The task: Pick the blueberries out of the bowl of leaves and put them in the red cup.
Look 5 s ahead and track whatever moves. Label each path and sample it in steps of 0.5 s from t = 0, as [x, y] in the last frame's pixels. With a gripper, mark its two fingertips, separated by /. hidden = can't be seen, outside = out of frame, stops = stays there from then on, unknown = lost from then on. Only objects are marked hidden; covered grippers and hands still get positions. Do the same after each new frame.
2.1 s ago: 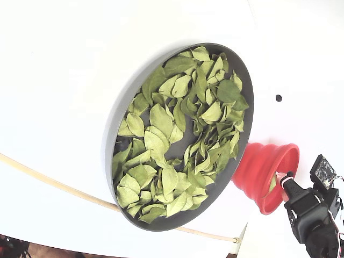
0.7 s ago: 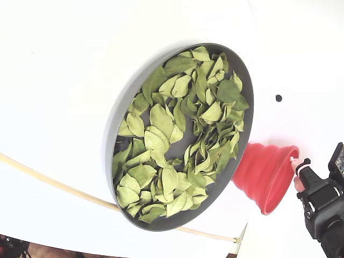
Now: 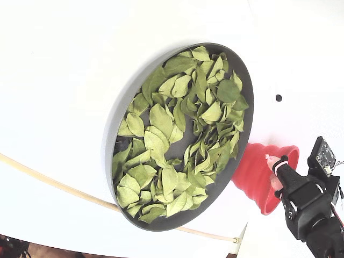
gripper: [272, 171]/[270, 163] [260, 175]/[259, 168] [263, 172]/[262, 165] [247, 173]/[245, 165] [228, 174]/[226, 166] [225, 168]/[223, 161] [224, 164]/[222, 156] [230, 159]/[228, 151] [226, 156]/[224, 148] [218, 158]/[216, 150] [217, 156]/[215, 148]

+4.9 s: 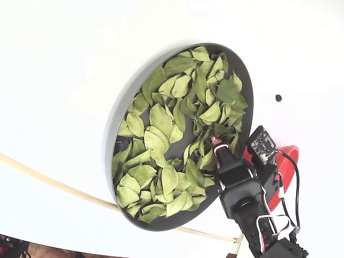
dark green leaf: [211, 160] [211, 160] [212, 160] [211, 161] [210, 162] [210, 162] [212, 161] [213, 161] [223, 160] [241, 162] [254, 169]
gripper: [218, 156]/[216, 148] [208, 159]/[206, 151] [199, 164]/[198, 160] [201, 160]/[200, 157] [212, 153]/[211, 150] [215, 149]/[214, 147] [217, 146]/[216, 144] [226, 144]/[225, 142] [234, 145]/[233, 142] [242, 148]/[241, 145] [254, 156]/[253, 153]

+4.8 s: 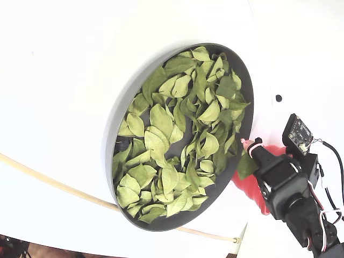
dark green leaf: [248, 164] [263, 175] [276, 183] [279, 194] [280, 183] [280, 174] hidden hidden hidden hidden hidden
gripper: [249, 151]/[248, 149] [263, 161]/[262, 159] [277, 171]/[276, 168] [280, 182]/[279, 179] [304, 186]/[303, 183] [298, 186]/[297, 177] [292, 180]/[290, 171] [295, 173]/[293, 165] [292, 168]/[290, 160] [283, 163]/[281, 155] [270, 164]/[267, 156]

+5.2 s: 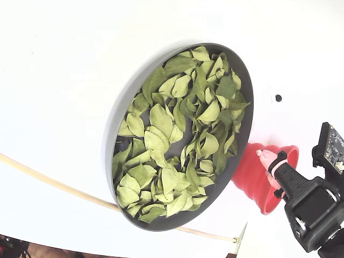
gripper: [266, 164]/[263, 157] [256, 166]/[252, 159] [239, 170]/[234, 164] [213, 179]/[207, 173] [206, 177]/[199, 171] [191, 173]/[185, 168] [170, 173]/[163, 168] [155, 176]/[148, 170] [149, 170]/[142, 164] [141, 166]/[135, 160] [135, 163]/[129, 156]

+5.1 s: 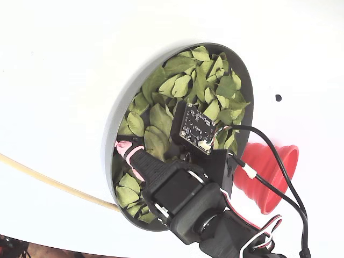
blueberry: hidden hidden hidden hidden hidden hidden [126, 148] [141, 151] [160, 158] [179, 165] [198, 171]
gripper: [136, 161]/[131, 154] [132, 155]/[127, 147] [128, 151]/[123, 143] [122, 155]/[116, 148] [113, 161]/[111, 158] [124, 152]/[123, 150] [136, 149]/[135, 147] [151, 149]/[149, 147] [172, 151]/[171, 149] [197, 157]/[196, 155] [203, 170]/[202, 168]

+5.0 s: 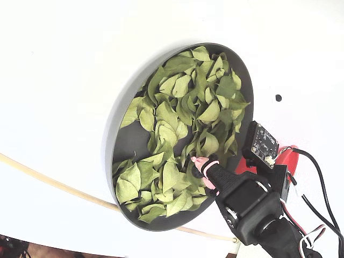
blueberry: [198, 171] [226, 172] [231, 183] [267, 182] [280, 187] [294, 192] [292, 193] [289, 192] hidden hidden hidden
gripper: [203, 170]/[202, 168] [229, 168]/[228, 166] [235, 179]/[234, 177] [270, 179]/[269, 177] [285, 183]/[284, 181] [296, 190]/[296, 188] [295, 192]/[294, 190] [292, 190]/[291, 186] [292, 191]/[290, 183] [288, 189]/[286, 182] [297, 183]/[295, 175]

